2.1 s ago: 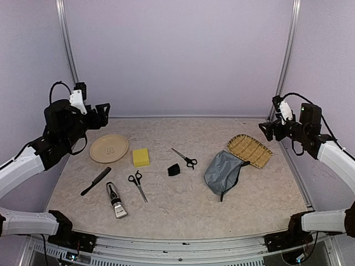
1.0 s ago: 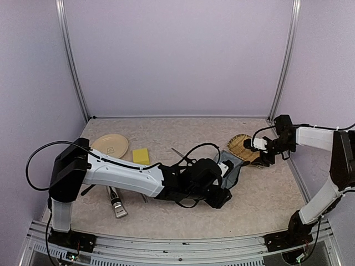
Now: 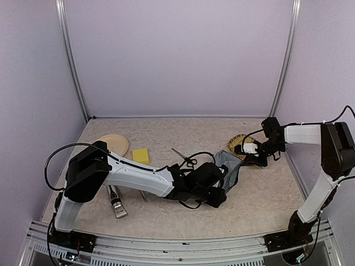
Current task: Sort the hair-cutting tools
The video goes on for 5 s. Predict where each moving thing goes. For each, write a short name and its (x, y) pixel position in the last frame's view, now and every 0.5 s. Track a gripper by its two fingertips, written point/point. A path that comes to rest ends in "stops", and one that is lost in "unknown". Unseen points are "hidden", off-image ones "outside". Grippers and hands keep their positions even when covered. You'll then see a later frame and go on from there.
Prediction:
grey zippered pouch: (224, 173) (216, 168) (210, 178) (209, 175) (212, 175) (211, 175) (211, 175) (211, 176) (210, 182) (211, 190) (211, 193)
black and silver hair clipper: (116, 200) (116, 200) (116, 200) (116, 200) (116, 200) (116, 200) (117, 200) (141, 194) (177, 192) (195, 199) hidden
robot's left gripper: (219, 197)/(225, 199) (199, 194)/(199, 194) (173, 183)/(177, 185) (137, 180)/(157, 181) (111, 206)/(132, 198) (107, 205)/(124, 196) (114, 206)/(126, 200) (135, 192)/(145, 192) (182, 193)/(188, 201) (181, 201)/(185, 212) (173, 203)/(175, 215)
robot's right gripper: (245, 164)/(245, 161) (243, 168)/(243, 168) (236, 183)/(236, 182) (234, 182)/(234, 182) (235, 184)/(235, 184) (235, 186)/(235, 184) (235, 186)/(235, 185) (234, 183)/(234, 183) (232, 189)/(232, 189) (231, 196)/(231, 196) (226, 198)/(225, 198)

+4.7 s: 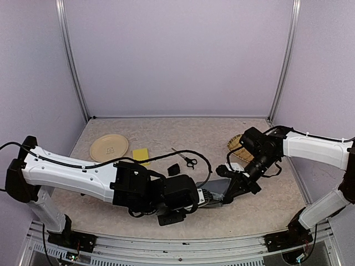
grey zippered pouch: (211, 193) (211, 193) (212, 193) (217, 189) (221, 187) (220, 188) (215, 199) (211, 208) stops
black and silver hair clipper: (203, 202) hidden hidden hidden hidden hidden hidden hidden hidden (160, 195) (152, 184)
robot's left gripper: (178, 202)/(181, 213) (173, 202)/(174, 213) (185, 194)/(187, 205) (190, 194)/(191, 204) (185, 193)/(186, 203) (168, 197)/(170, 207) (162, 203)/(164, 213) (165, 216)/(167, 227) (158, 217)/(161, 228) (149, 198)/(156, 207) (142, 186)/(150, 194)
robot's right gripper: (227, 198)/(227, 198) (225, 199)/(225, 198) (227, 203)/(227, 203) (237, 207)/(232, 195) (237, 179)/(237, 168) (225, 168)/(226, 162) (211, 191)/(209, 184) (213, 186)/(209, 172) (220, 203)/(218, 191) (206, 214)/(205, 200) (205, 214)/(204, 207)

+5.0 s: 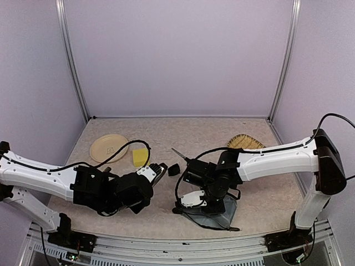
grey zippered pouch: (211, 210) (205, 195) (198, 194) (192, 197) (194, 200) (196, 202) (199, 201) (201, 198) (202, 199) (201, 200) (201, 201)
black and silver hair clipper: (151, 183) (165, 189) (173, 200) (178, 210) (178, 208) (179, 208) (184, 206) stops
robot's left gripper: (141, 185)/(149, 193) (147, 188)/(155, 199) (162, 207)/(164, 218) (168, 205)/(167, 215) (178, 201)/(176, 210) (179, 201)/(177, 209) (179, 198)/(180, 210) (167, 190)/(178, 207) (163, 173)/(174, 180) (176, 176)/(183, 182) (179, 185)/(180, 185)
robot's right gripper: (206, 213)/(205, 208) (202, 190)/(202, 190) (195, 193)/(195, 193) (190, 195)/(190, 195) (189, 202)/(189, 202) (193, 210)/(193, 209) (196, 200)/(195, 196) (211, 186)/(209, 174) (208, 216)/(202, 200) (198, 213)/(192, 197) (196, 214)/(190, 198)

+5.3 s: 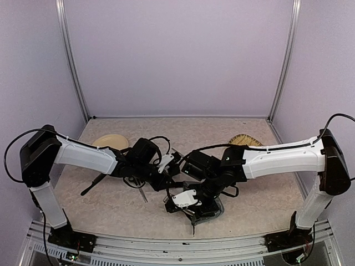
grey zippered pouch: (201, 202) (197, 200) (193, 194) (192, 189) (192, 190) (191, 190) (191, 191) (191, 191) (195, 191) (204, 189) (207, 188)
black and silver hair clipper: (183, 206) (183, 207) (184, 208) (187, 206) (187, 206) (187, 206) (186, 205) (186, 204) (186, 203) (188, 202) (192, 205)
robot's left gripper: (175, 185)/(175, 186) (166, 196)/(167, 197) (162, 198)/(163, 199) (159, 201)/(162, 202) (159, 201)/(164, 204) (160, 201)/(163, 202) (162, 202)/(163, 203) (163, 202)/(164, 203) (161, 205)/(162, 205) (160, 191)/(168, 195) (175, 189)/(181, 194)
robot's right gripper: (193, 222)/(186, 206) (201, 238)/(192, 225) (211, 229)/(204, 217) (208, 214)/(202, 200) (196, 213)/(189, 199) (190, 214)/(183, 201) (188, 210)/(183, 200) (188, 209)/(183, 198) (188, 208)/(184, 199) (188, 206)/(184, 196) (196, 212)/(191, 202)

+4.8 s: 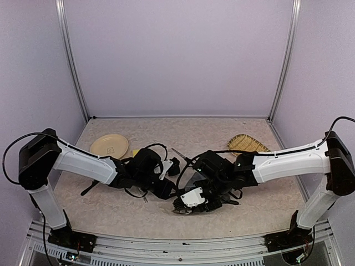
grey zippered pouch: (207, 188) (207, 188) (207, 187) (207, 186) (205, 185) (204, 182) (204, 180) (202, 178) (201, 177) (207, 177) (208, 177)
black and silver hair clipper: (190, 205) (194, 206) (195, 207) (194, 207) (199, 202) (200, 195) (201, 190) (200, 187) (199, 185) hidden hidden
robot's left gripper: (172, 189)/(179, 193) (180, 191)/(183, 194) (183, 195)/(184, 196) (181, 196)/(182, 196) (181, 197)/(181, 197) (180, 197)/(180, 197) (180, 198)/(180, 199) (180, 196)/(180, 196) (179, 193)/(180, 193) (179, 194)/(179, 194) (178, 187)/(184, 190)
robot's right gripper: (193, 211)/(189, 201) (198, 213)/(193, 203) (198, 213)/(193, 204) (195, 214)/(189, 205) (199, 206)/(194, 197) (204, 198)/(200, 190) (203, 194)/(201, 185) (203, 190)/(201, 181) (201, 188)/(200, 179) (209, 189)/(207, 180) (210, 191)/(208, 182)

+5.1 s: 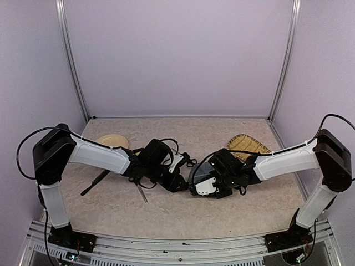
grey zippered pouch: (208, 177) (208, 177) (207, 176) (205, 175) (204, 175) (202, 175) (202, 175) (203, 174) (205, 165) (208, 179) (207, 185)
black and silver hair clipper: hidden hidden hidden hidden hidden (204, 182) (204, 182) (204, 181) (205, 172) hidden hidden
robot's left gripper: (182, 185)/(187, 188) (188, 190)/(188, 190) (188, 191)/(188, 192) (185, 188)/(186, 189) (186, 189)/(187, 189) (183, 190)/(183, 191) (182, 190)/(182, 190) (182, 190)/(183, 191) (178, 179)/(179, 179) (180, 183)/(181, 183) (197, 177)/(198, 177)
robot's right gripper: (211, 191)/(208, 182) (212, 191)/(210, 182) (210, 184)/(208, 175) (209, 184)/(207, 175) (206, 181)/(205, 172) (212, 190)/(211, 173) (229, 177)/(232, 163) (229, 179)/(229, 179) (236, 168)/(236, 167) (240, 174)/(240, 173) (233, 178)/(233, 178)

